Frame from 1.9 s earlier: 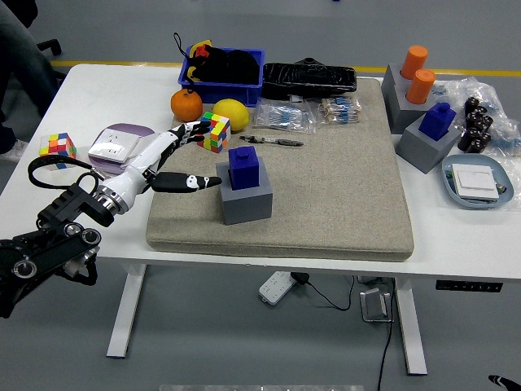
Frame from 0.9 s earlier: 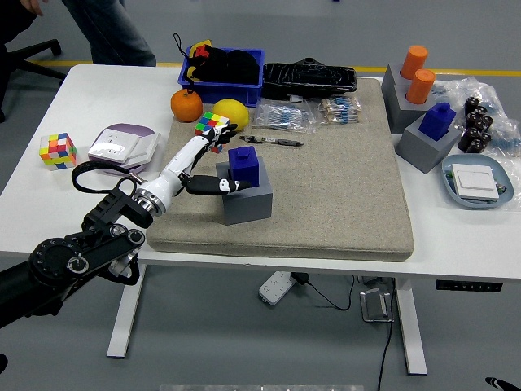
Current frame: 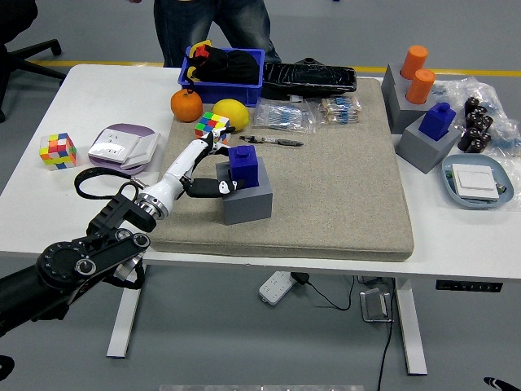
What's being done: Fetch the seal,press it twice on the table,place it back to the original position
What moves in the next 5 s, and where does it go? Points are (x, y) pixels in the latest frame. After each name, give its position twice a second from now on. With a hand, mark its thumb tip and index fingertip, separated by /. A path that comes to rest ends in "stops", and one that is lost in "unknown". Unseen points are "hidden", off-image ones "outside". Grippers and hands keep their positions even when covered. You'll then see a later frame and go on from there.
blue square seal: (243, 168) (242, 166) (235, 155) (197, 125) (182, 160) (183, 176) (185, 186) (182, 165) (207, 139) (235, 154) (243, 163)
left robot hand: (244, 182)/(235, 129) (243, 180)/(236, 132) (238, 168)/(229, 124) (200, 139)/(186, 99) (186, 174)/(173, 138) (187, 188)/(174, 154) (190, 198)/(177, 165) (187, 178)/(174, 144) (212, 155)/(200, 115) (237, 169)/(230, 129) (245, 177)/(240, 137)

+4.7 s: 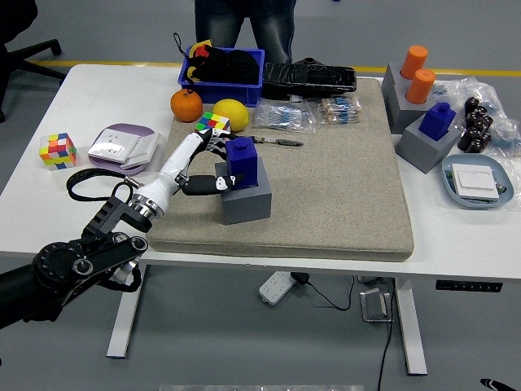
left robot hand: (243, 177)/(238, 137) (246, 177)/(241, 138) (247, 176)/(243, 138) (243, 179)/(238, 140) (244, 180)/(238, 142) (243, 187)/(237, 138) (245, 188)/(233, 130) (233, 160)/(215, 118) (183, 131)/(160, 98) (128, 126)/(98, 104) (115, 141)/(87, 121)

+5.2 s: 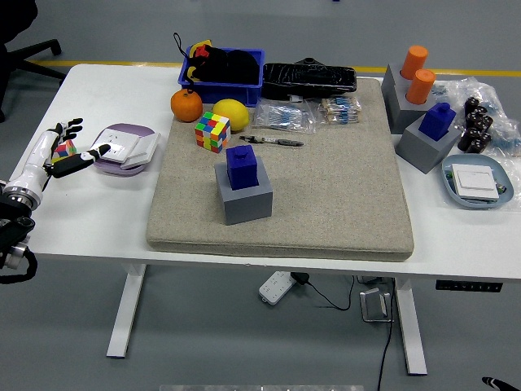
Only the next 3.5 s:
left robot hand: (110, 147)/(82, 128) (111, 145)/(84, 125) (107, 140)/(80, 122) (105, 139)/(78, 121) (104, 138)/(78, 120) (105, 135)/(79, 117) (105, 132)/(80, 114) (106, 131)/(81, 113)

